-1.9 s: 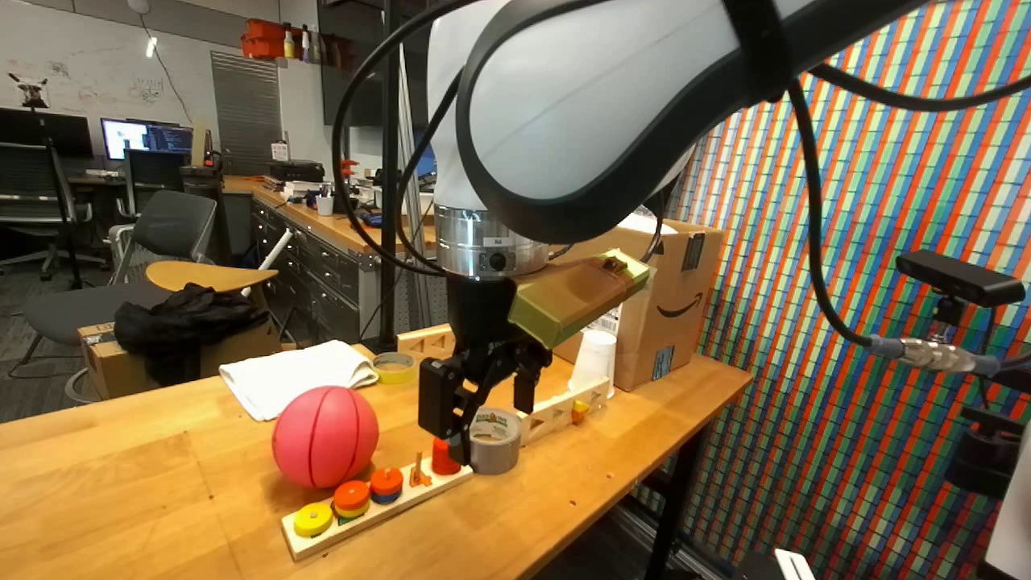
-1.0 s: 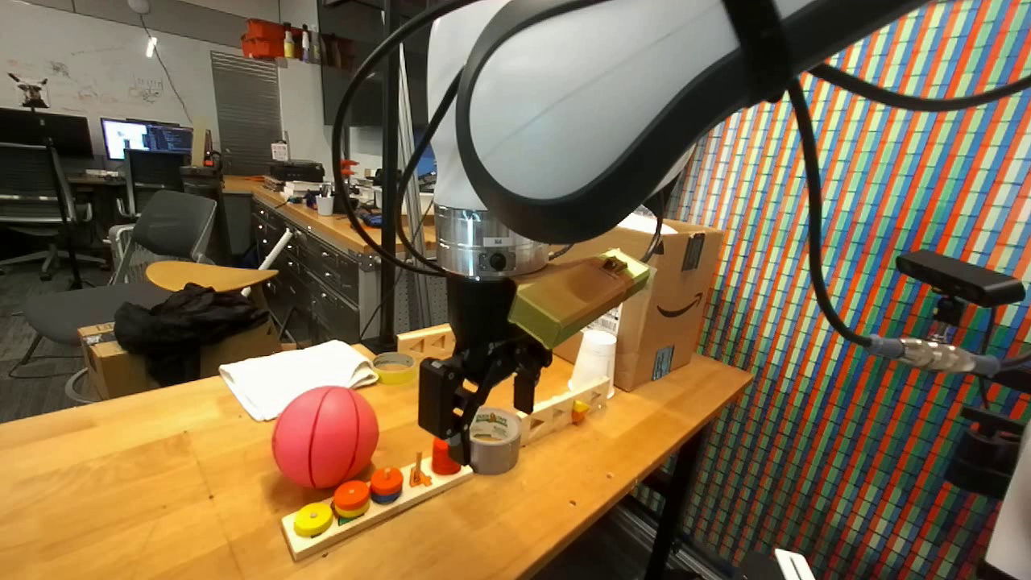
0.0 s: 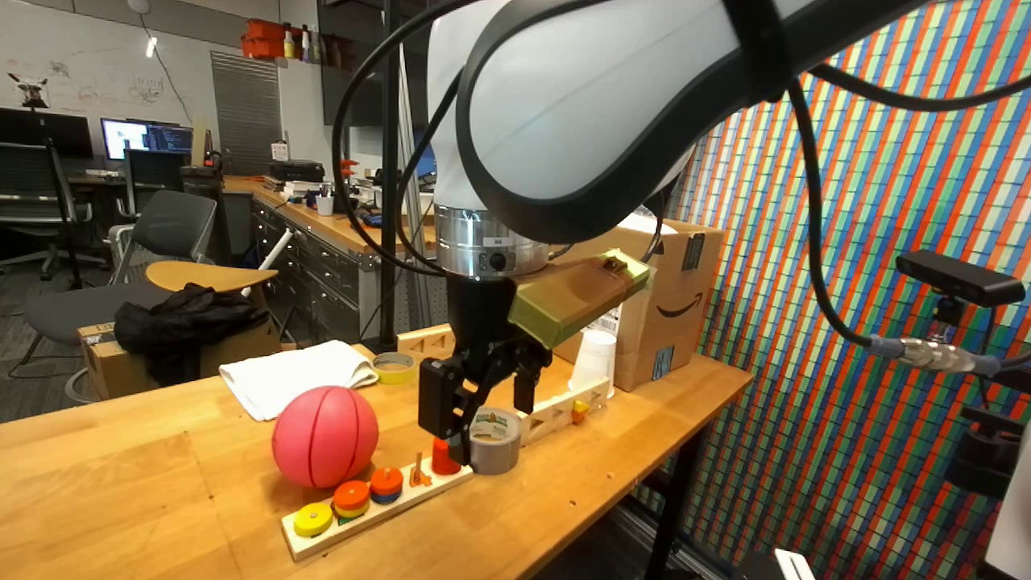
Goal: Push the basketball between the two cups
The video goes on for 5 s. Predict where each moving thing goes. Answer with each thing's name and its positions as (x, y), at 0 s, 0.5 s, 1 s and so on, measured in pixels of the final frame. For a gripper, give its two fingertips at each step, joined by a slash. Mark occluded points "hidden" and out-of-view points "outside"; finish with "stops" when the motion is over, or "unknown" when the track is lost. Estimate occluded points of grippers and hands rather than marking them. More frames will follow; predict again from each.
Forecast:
gripper: (521, 408)/(463, 456) (521, 408)/(463, 456) (521, 408)/(463, 456) (521, 408)/(463, 456) (521, 408)/(463, 456) (488, 448)/(426, 521) (347, 466)/outside (191, 468)/(69, 578) (141, 463)/(16, 555) (222, 436)/(131, 502) (293, 472)/(215, 537)

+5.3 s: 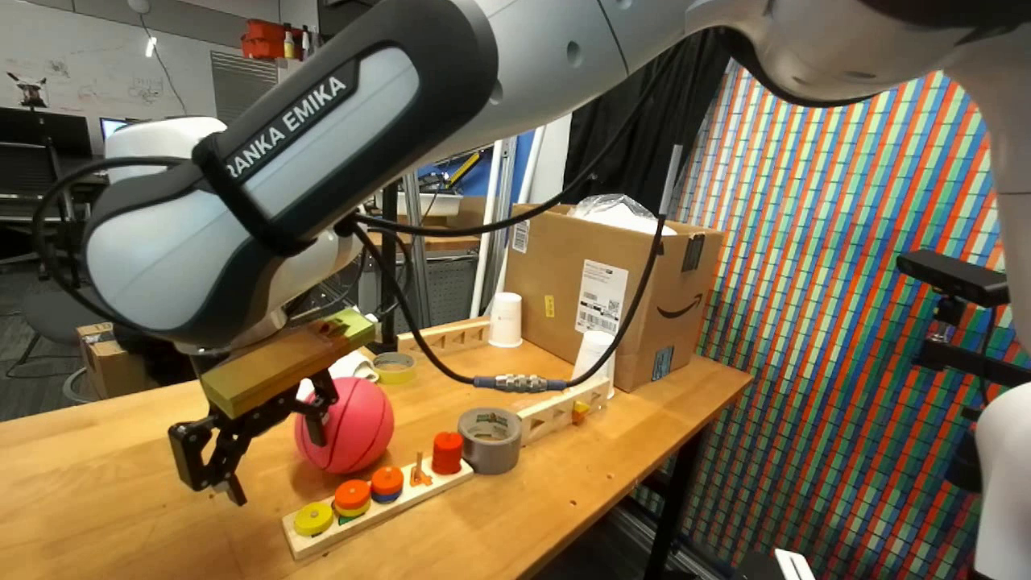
pink basketball: (343, 425) (391, 398) (417, 394) (406, 406) (380, 421) (354, 430) (352, 431) (354, 430) (390, 406) (444, 385) (480, 379)
gripper: (316, 446)/(241, 501) (406, 359)/(355, 400) (420, 344)/(370, 389) (353, 409)/(289, 481) (326, 435)/(254, 512) (318, 447)/(245, 522) (293, 459)/(217, 534) (278, 451)/(204, 520) (357, 394)/(306, 442) (407, 276)/(363, 317) (357, 368)/(301, 436)

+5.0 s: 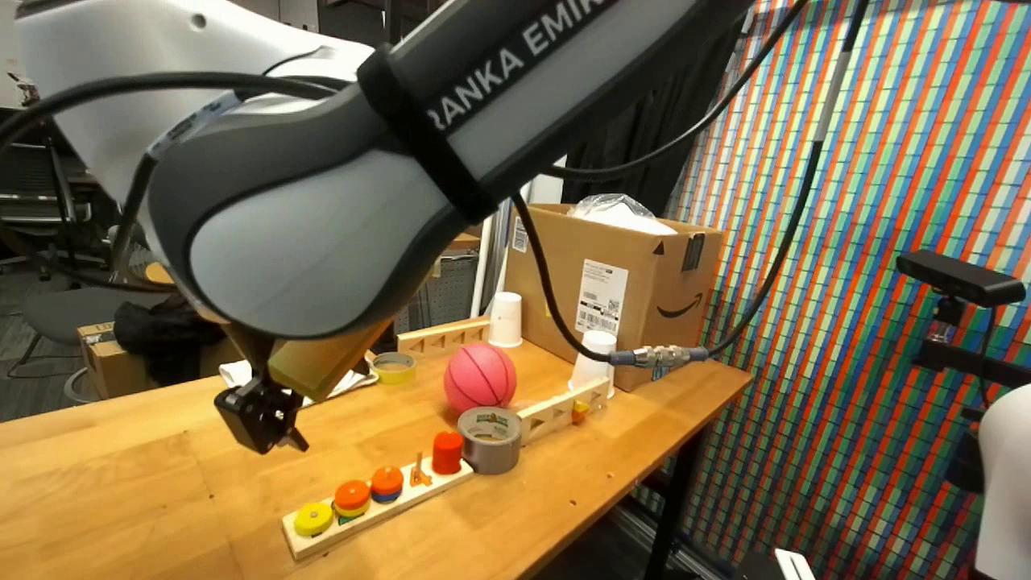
pink basketball: (480, 379) (499, 379) (512, 380) stops
gripper: (357, 368)/(301, 436) (372, 412)/(319, 489) (412, 398)/(366, 462) (463, 396)/(422, 449) (484, 389)/(443, 434) (482, 399)/(437, 438) (488, 386)/(446, 421) (497, 395)/(456, 427) (493, 366)/(455, 397) (491, 301)/(454, 328) (482, 333)/(446, 366)

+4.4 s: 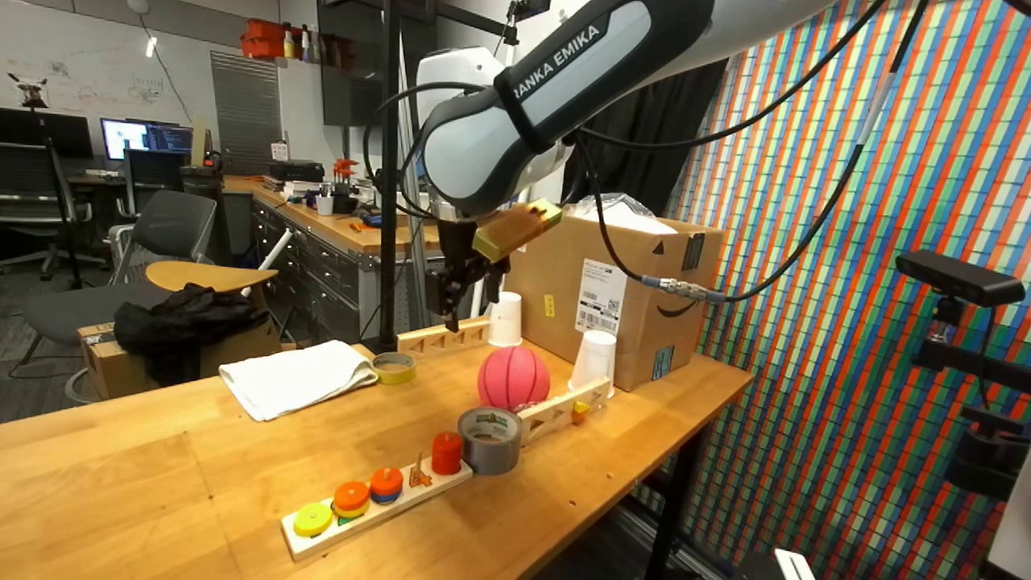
pink basketball: (514, 380) (514, 380) (514, 380) (514, 380) (520, 375) (525, 369) (527, 365) (536, 376) (544, 385) stops
wooden shape sorter board: (562, 411) (562, 411) (562, 411) (563, 411) (567, 409) (572, 408) (572, 408) (576, 409) (585, 420) (591, 427) (591, 427)
gripper: (492, 302)/(455, 329) (483, 323)/(446, 355) (492, 375)/(458, 412) (499, 400)/(466, 439) (508, 382)/(476, 418) (516, 360)/(483, 388) (518, 321)/(485, 349) (513, 293)/(476, 326) (495, 384)/(455, 433) (504, 417)/(465, 473) (536, 415)/(499, 468)

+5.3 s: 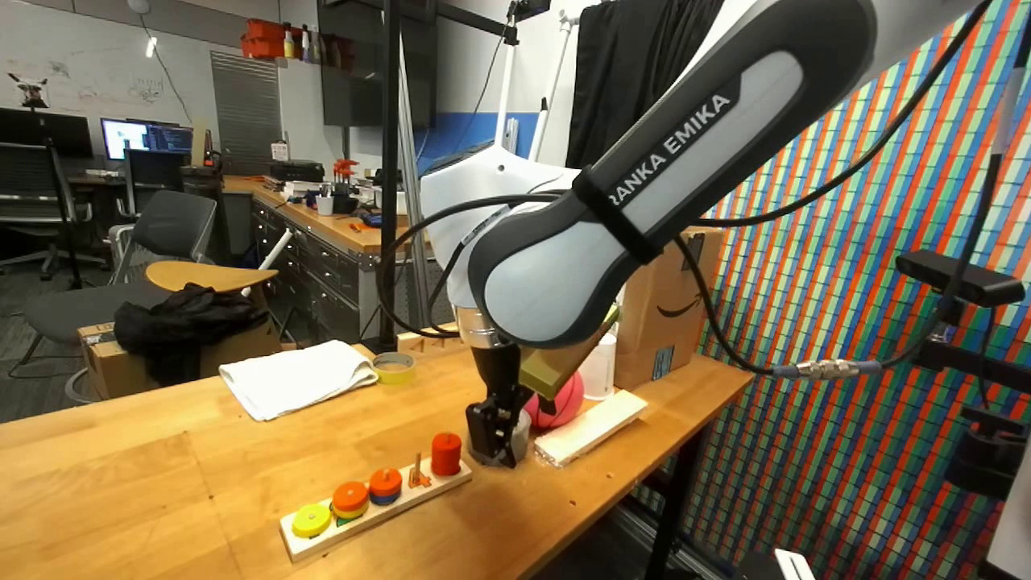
gripper: (546, 412)/(510, 461) (544, 407)/(508, 448) (522, 370)/(486, 406) (490, 276)/(450, 306) (507, 331)/(470, 369) (558, 367)/(524, 412) (586, 397)/(554, 443) (569, 413)/(535, 457) (533, 387)/(499, 425) (515, 338)/(480, 372) (532, 357)/(499, 396)

